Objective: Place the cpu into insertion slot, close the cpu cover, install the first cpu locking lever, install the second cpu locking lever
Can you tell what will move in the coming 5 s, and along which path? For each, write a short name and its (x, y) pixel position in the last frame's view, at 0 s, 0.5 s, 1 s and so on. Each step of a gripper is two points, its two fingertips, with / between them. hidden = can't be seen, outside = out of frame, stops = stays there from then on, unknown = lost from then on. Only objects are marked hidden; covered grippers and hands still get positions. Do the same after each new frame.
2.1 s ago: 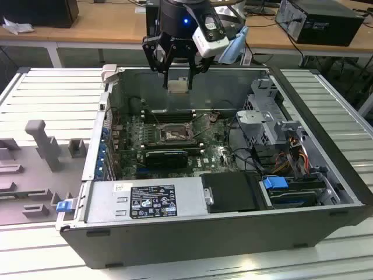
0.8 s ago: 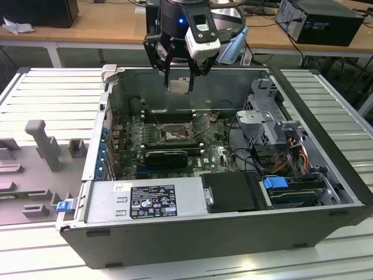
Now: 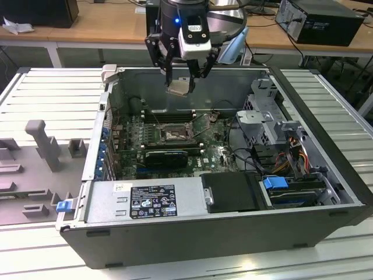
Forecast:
gripper: (190, 91)/(171, 86) (190, 91)/(171, 86) (190, 92)/(172, 85) (191, 93)/(174, 85) (191, 94)/(175, 85) (191, 95)/(176, 85) (190, 95)/(178, 85) (190, 96)/(179, 85) (190, 97)/(181, 85) (189, 98)/(183, 86) (188, 99)/(185, 86)

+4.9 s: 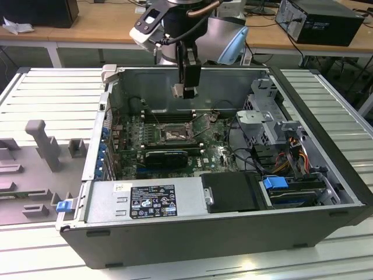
silver CPU chip: (184, 91) (185, 92) (185, 96) (184, 100) (184, 104) (183, 108) (183, 112) (182, 114) (181, 117) (181, 118) (180, 120)
gripper: (188, 98)/(184, 86) (187, 99)/(186, 87) (186, 104)/(186, 91) (186, 108)/(185, 95) (186, 112)/(184, 99) (185, 115)/(184, 102) (185, 120)/(184, 107) (184, 122)/(183, 109) (183, 124)/(182, 111) (182, 126)/(181, 114) (182, 127)/(181, 115)

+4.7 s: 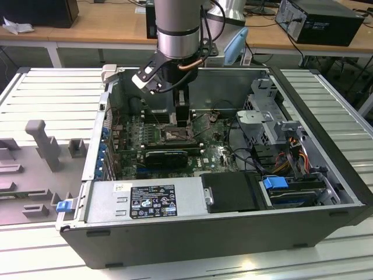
silver CPU chip: (181, 119) (180, 121) (180, 122) (180, 124) (179, 127) (178, 129) (177, 131) stops
gripper: (182, 127)/(181, 114) (182, 128)/(181, 116) (181, 130)/(180, 118) (181, 130)/(180, 118) (180, 134)/(179, 122) (179, 137)/(178, 125) (178, 138)/(177, 126) stops

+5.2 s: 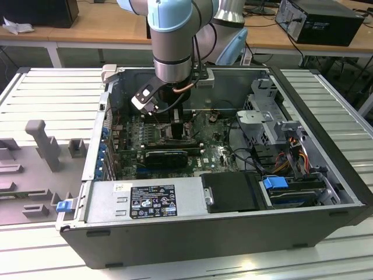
gripper: (177, 139)/(176, 127) (177, 139)/(176, 125) (177, 134)/(176, 126) (177, 129)/(177, 128) (177, 127)/(177, 126) (177, 125)/(177, 124) (180, 124)/(180, 124) (181, 124)/(181, 124) (181, 121)/(181, 121) (182, 120)/(182, 120) (185, 119)/(185, 119)

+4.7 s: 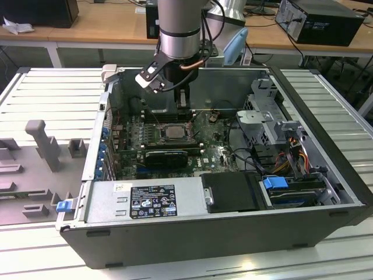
gripper: (182, 119)/(182, 119) (185, 119)/(185, 119) (186, 116)/(186, 116) (188, 114)/(188, 114) (191, 113)/(191, 113) (192, 112)/(192, 112) (194, 112)/(194, 112) (197, 112)/(197, 112) (200, 112)/(200, 112) (205, 112)/(205, 111) (208, 112)/(208, 112)

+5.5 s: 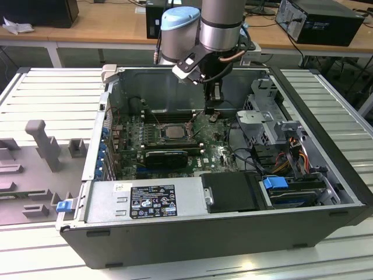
gripper: (209, 114)/(209, 113) (208, 116)/(208, 116) (209, 117)/(209, 117) (212, 116)/(212, 116) (213, 117)/(213, 117) (212, 119)/(212, 119) (208, 119)/(208, 119) (206, 119)/(206, 119) (205, 119)/(205, 119) (204, 119)/(204, 119) (202, 119)/(202, 119)

